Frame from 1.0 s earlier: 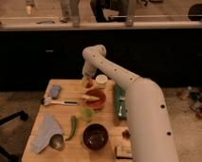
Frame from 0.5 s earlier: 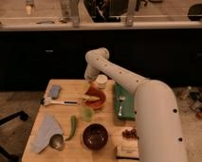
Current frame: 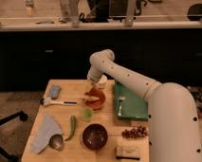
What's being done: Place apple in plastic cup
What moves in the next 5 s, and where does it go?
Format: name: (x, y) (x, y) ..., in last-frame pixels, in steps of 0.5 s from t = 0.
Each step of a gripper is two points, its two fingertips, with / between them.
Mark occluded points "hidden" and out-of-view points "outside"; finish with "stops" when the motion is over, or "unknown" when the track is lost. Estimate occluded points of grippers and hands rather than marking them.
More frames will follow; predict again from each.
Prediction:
red apple slice: (90, 92) (90, 92) (89, 93) (88, 95) (87, 98) (87, 99) (88, 102) (87, 106) (85, 109) (84, 112) (84, 112)
robot's right gripper: (88, 87)/(89, 86) (88, 87)/(88, 86) (87, 87)/(87, 86) (85, 89)/(85, 88) (82, 92)/(83, 91) (82, 92)/(83, 91) (83, 95)/(83, 94) (81, 100)/(81, 99) (78, 104)/(78, 103) (77, 108)/(77, 106) (77, 109)/(77, 108)

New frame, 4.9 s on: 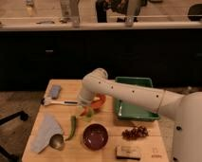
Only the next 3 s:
red apple slice: (84, 112) (86, 112) (87, 112) (88, 112) stops
robot's right gripper: (77, 109)/(77, 108) (78, 109)/(78, 108) (80, 108)/(80, 107) (81, 109)/(81, 107) (79, 114)/(82, 103) (79, 117)/(84, 99) (79, 117)/(84, 99)

